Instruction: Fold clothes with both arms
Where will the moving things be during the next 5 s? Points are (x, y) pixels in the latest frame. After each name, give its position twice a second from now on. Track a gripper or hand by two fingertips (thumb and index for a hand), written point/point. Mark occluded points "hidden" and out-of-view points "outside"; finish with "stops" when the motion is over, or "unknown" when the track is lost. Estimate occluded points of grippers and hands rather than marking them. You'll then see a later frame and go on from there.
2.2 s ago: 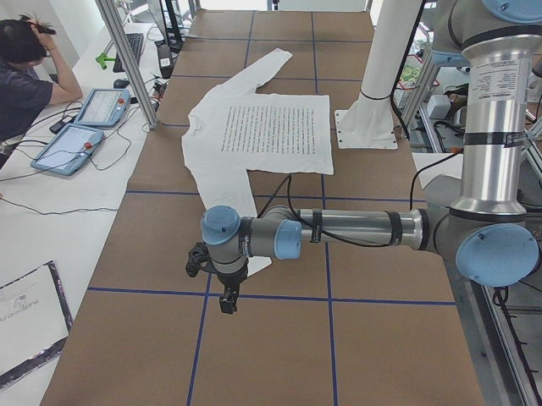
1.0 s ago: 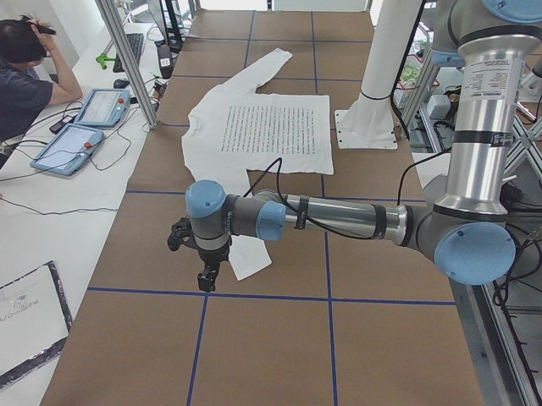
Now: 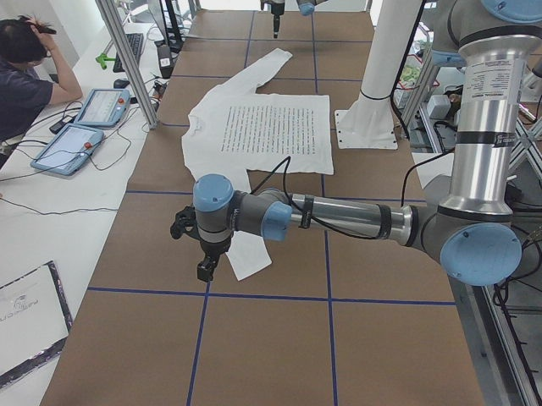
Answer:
person's hand: (36, 36)/(30, 24) (36, 36)/(30, 24) (36, 36)/(30, 24) (32, 36)/(28, 24) (25, 37)/(24, 25) (18, 39)/(20, 26) (14, 39)/(16, 27) (10, 41)/(10, 28) (4, 43)/(2, 30) stops
robot's left gripper: (210, 277)/(224, 251) (210, 272)/(225, 246) (210, 269)/(225, 244) (210, 268)/(226, 242) (212, 267)/(227, 242) (212, 267)/(227, 242) (212, 267)/(227, 241) (213, 265)/(228, 240) (214, 268)/(229, 242) (215, 270)/(230, 244) (217, 272)/(231, 246)
robot's right gripper: (277, 39)/(276, 33) (279, 50)/(279, 43) (282, 54)/(281, 47) (283, 55)/(283, 48) (283, 55)/(283, 50) (281, 50)/(281, 50) (273, 45)/(273, 44) (255, 47)/(255, 47) (238, 64)/(238, 64) (232, 94)/(232, 93) (244, 119)/(244, 119)

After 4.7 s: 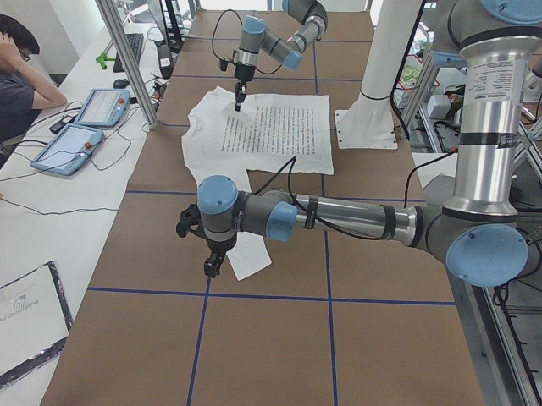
robot's left gripper: (216, 271)/(230, 245) (217, 273)/(231, 246) (217, 273)/(231, 247) (217, 273)/(230, 246) (216, 272)/(230, 246) (216, 272)/(230, 246) (214, 270)/(228, 244) (213, 265)/(224, 238) (238, 265)/(242, 240) (248, 268)/(249, 244) (245, 276)/(245, 253)
robot's right gripper: (236, 108)/(236, 108) (250, 124)/(250, 124) (261, 134)/(261, 134) (267, 138)/(266, 138) (258, 139)/(258, 139) (255, 140)/(255, 140) (255, 144)/(253, 138) (255, 135)/(254, 125) (255, 95)/(255, 84) (260, 65)/(260, 56) (264, 61)/(264, 51)

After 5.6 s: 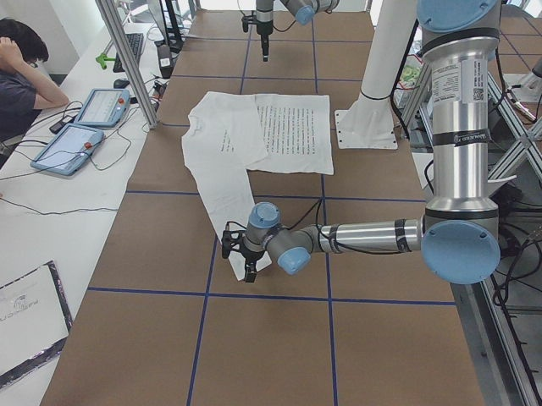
robot's left gripper: (246, 279)/(246, 256) (248, 279)/(248, 257) (249, 280)/(249, 261) (250, 278)/(250, 263) (249, 276)/(249, 262) (249, 276)/(249, 263) (250, 277)/(250, 264) (250, 274)/(249, 267) (249, 270)/(249, 269) (249, 244)/(249, 244) (232, 190)/(232, 190)

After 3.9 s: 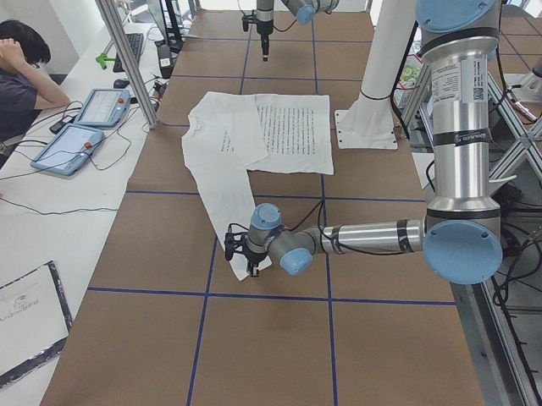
white printed long-sleeve shirt: (249, 151) (250, 147) (251, 144) (252, 141) (254, 138) (256, 134) stops
robot's left gripper: (249, 270)/(249, 270) (250, 253)/(250, 252) (237, 203)/(237, 202) (228, 154)/(228, 153) (240, 124)/(240, 123) (245, 99)/(245, 99) (252, 84)/(252, 84) (263, 83)/(263, 83) (271, 86)/(271, 85) stops

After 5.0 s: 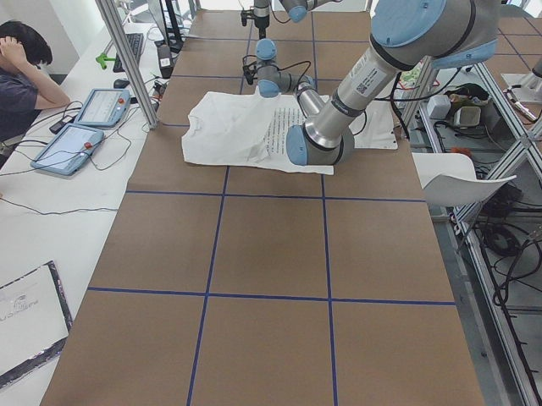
robot's left gripper: (269, 85)/(269, 85) (265, 84)/(265, 84) (263, 86)/(263, 85) (264, 91)/(261, 78) (266, 103)/(262, 85) (272, 119)/(270, 100) (277, 127)/(276, 107) stops
robot's right gripper: (264, 51)/(264, 41) (264, 51)/(263, 40) (264, 51)/(263, 40) (263, 51)/(263, 40) (265, 51)/(265, 40) (275, 64)/(276, 55) (296, 81)/(297, 73) (316, 93)/(317, 83) (323, 98)/(323, 89) (327, 100)/(327, 94) (327, 101)/(327, 96)

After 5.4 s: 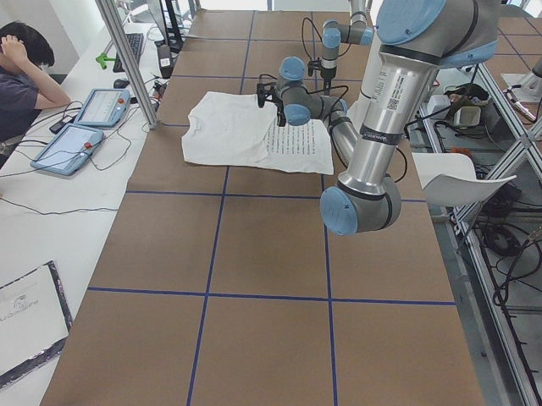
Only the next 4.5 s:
person's hand: (3, 47)/(3, 36) (3, 47)/(3, 36) (3, 48)/(3, 37) (2, 51)/(2, 40) (2, 54)/(0, 43) (13, 48)/(8, 38) (18, 44)/(13, 33) (20, 41)/(16, 29) stops
robot's left gripper: (279, 124)/(277, 104) (279, 124)/(277, 104) (278, 124)/(277, 105) (284, 133)/(282, 114) (315, 155)/(310, 138) (328, 167)/(321, 151) (332, 172)/(327, 159) (333, 174)/(328, 163) (333, 176)/(328, 166) (332, 174)/(329, 167)
robot's right gripper: (327, 100)/(327, 94) (327, 100)/(327, 95) (327, 98)/(327, 97) (326, 95)/(326, 95) (322, 92)/(322, 92) stops

